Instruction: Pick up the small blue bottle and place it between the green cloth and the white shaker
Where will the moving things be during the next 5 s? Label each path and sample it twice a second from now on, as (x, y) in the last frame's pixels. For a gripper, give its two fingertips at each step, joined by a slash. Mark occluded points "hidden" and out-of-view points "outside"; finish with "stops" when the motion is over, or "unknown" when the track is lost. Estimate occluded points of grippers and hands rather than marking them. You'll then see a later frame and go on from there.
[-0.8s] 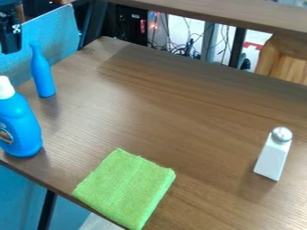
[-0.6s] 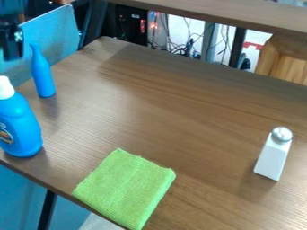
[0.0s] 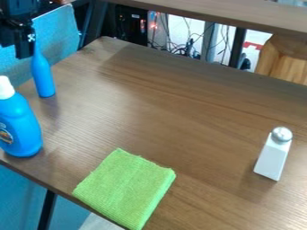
small blue bottle: (42, 72) (42, 72) (41, 72) (50, 61) (64, 43) (107, 50) (129, 104) (170, 142) (212, 180) (214, 181) (213, 181)
black robot gripper: (24, 57)/(6, 46) (38, 57)/(21, 48) (38, 59)/(27, 53) (45, 48)/(37, 44) (59, 28)/(51, 25) (100, 32)/(89, 32) (123, 86)/(112, 86) (166, 128)/(157, 122) (210, 169)/(201, 158) (216, 181)/(205, 162) (201, 153)/(181, 121)

